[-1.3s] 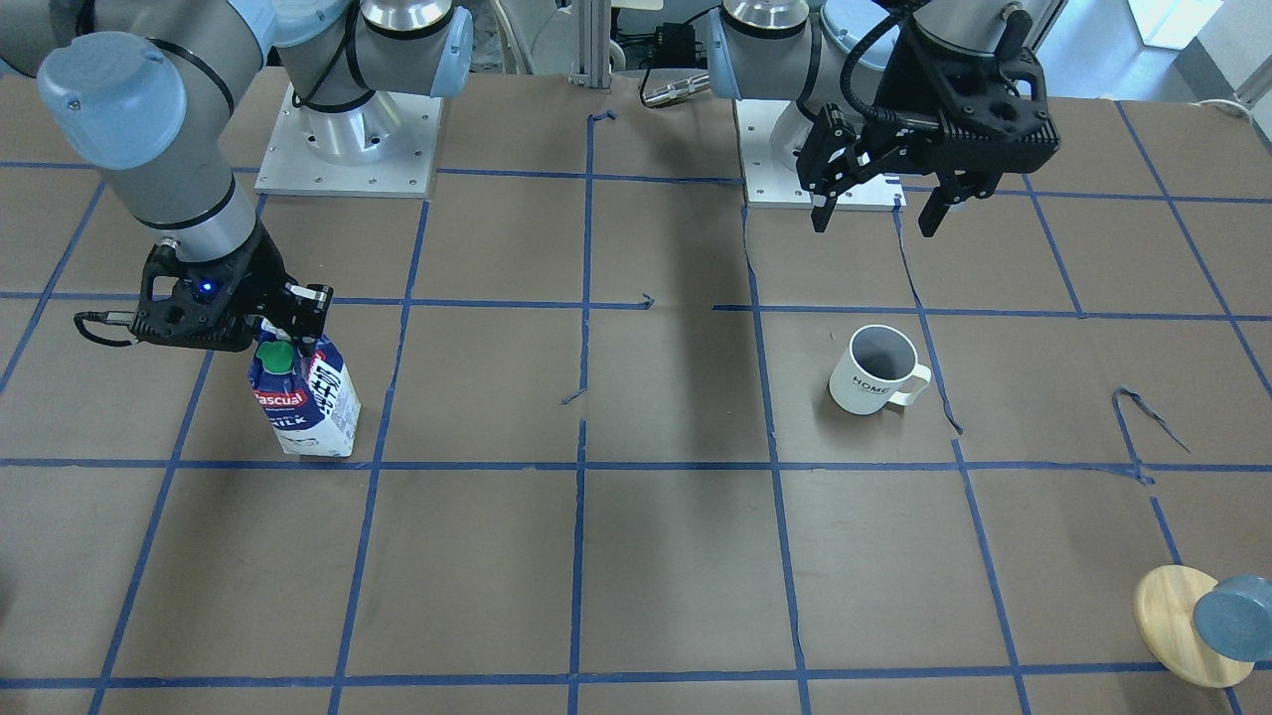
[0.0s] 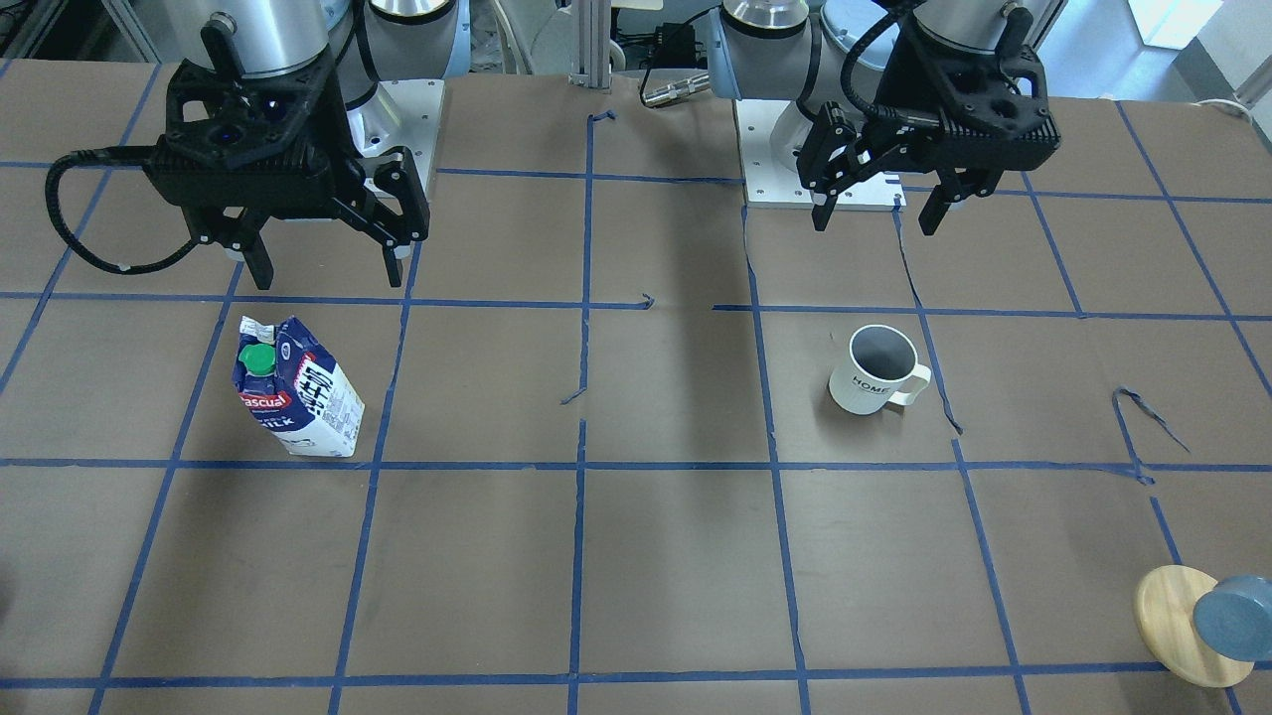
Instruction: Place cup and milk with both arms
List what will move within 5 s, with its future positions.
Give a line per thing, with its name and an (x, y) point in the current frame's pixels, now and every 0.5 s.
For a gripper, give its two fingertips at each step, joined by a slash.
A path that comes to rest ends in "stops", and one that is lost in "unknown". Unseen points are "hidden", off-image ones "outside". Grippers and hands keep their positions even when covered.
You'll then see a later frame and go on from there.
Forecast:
blue and white milk carton: (300, 389) (300, 389) (300, 389) (300, 389) (300, 389) (300, 389) (300, 389) (296, 391) (280, 397) (265, 403) (267, 425)
white mug: (877, 371) (877, 371) (877, 371) (877, 371) (877, 371) (877, 379) (877, 388) (848, 413) (730, 486) (612, 559) hidden
robot's left gripper: (918, 230)/(820, 227) (918, 230)/(820, 227) (920, 231)/(822, 228) (901, 272)/(814, 274) (888, 321)/(816, 323) (874, 352)/(815, 353) (852, 366)/(847, 366) (831, 402)/(828, 403) (694, 482)/(690, 483) (578, 557)/(574, 559) (557, 591)/(553, 593)
robot's right gripper: (392, 282)/(274, 285) (344, 305)/(226, 301) (335, 297)/(220, 293) (340, 297)/(225, 294) (339, 300)/(226, 297) (312, 311)/(207, 312) (295, 337)/(206, 336) (301, 342)/(217, 341) (286, 349)/(245, 349) (262, 358)/(229, 358) (242, 366)/(208, 366)

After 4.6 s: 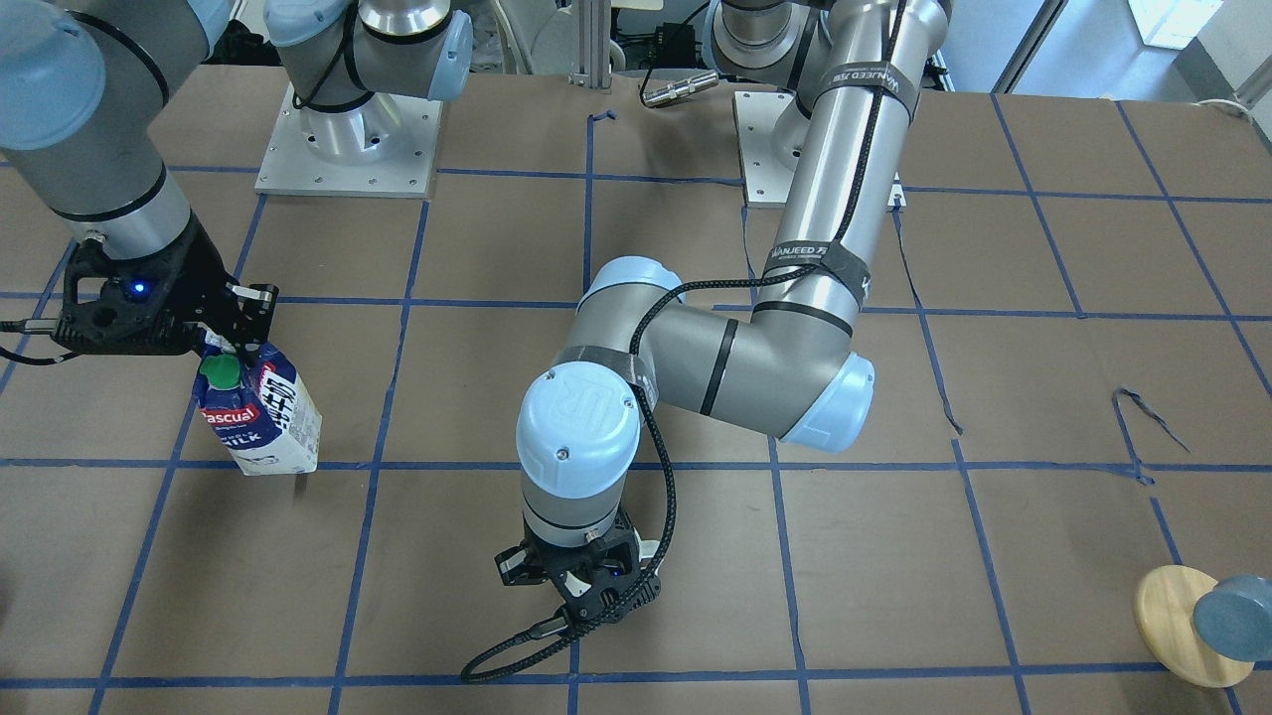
blue and white milk carton: (258, 407) (270, 432) (285, 459) (386, 523) (467, 568) (501, 572) stops
robot's left gripper: (566, 572)/(562, 574) (557, 593)/(551, 596) (616, 572)/(542, 588) (748, 446)/(653, 443) (827, 315)/(735, 306) (858, 254)/(764, 246) (870, 251)/(774, 244) (871, 252)/(775, 244) (879, 252)/(783, 246) stops
robot's right gripper: (255, 360)/(221, 360) (239, 368)/(204, 368) (282, 409)/(245, 411) (392, 488)/(357, 488) (477, 524)/(443, 522) (508, 524)/(476, 523) (511, 525)/(476, 524) (529, 533)/(430, 531) (389, 471)/(276, 475) (311, 373)/(199, 379) (370, 335)/(261, 344)

